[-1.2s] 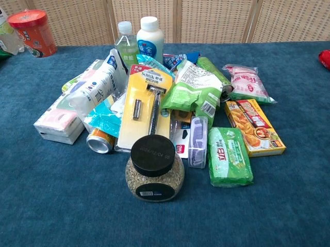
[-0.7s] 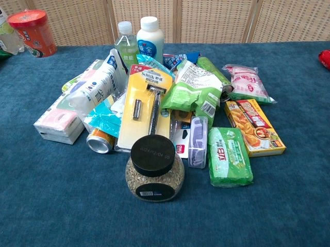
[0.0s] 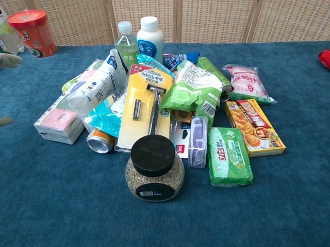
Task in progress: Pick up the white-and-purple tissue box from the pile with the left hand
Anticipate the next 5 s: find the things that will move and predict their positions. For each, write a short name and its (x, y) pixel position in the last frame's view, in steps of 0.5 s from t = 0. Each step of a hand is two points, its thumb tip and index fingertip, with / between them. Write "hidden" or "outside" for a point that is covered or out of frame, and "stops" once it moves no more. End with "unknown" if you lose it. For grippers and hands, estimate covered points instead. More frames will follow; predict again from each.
long pastel white-and-purple tissue pack: (80, 100) (80, 100) (80, 100) (80, 100) (80, 100) (80, 100) (72, 99) (72, 99) (72, 99) (65, 94) (61, 92)
white plastic pouch with blue lettering: (100, 88) (100, 88) (100, 88) (100, 88) (100, 88) (100, 88) (94, 90) (94, 90) (94, 90) (93, 95) (95, 99)
left robot hand: (12, 120)/(22, 61) (54, 117)/(74, 54) (63, 126)/(90, 65) (44, 130)/(69, 70) (52, 131)/(74, 73) (66, 127)/(80, 68) (41, 119)/(54, 62) outside (54, 129)/(67, 73) outside outside

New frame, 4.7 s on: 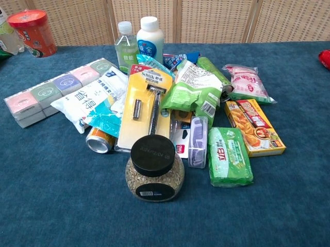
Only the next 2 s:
long pastel white-and-purple tissue pack: (61, 92) (61, 92) (61, 92) (63, 90) (50, 47)
left robot hand: outside outside (24, 115)/(25, 71) (40, 110)/(43, 84) (25, 68)/(22, 41)

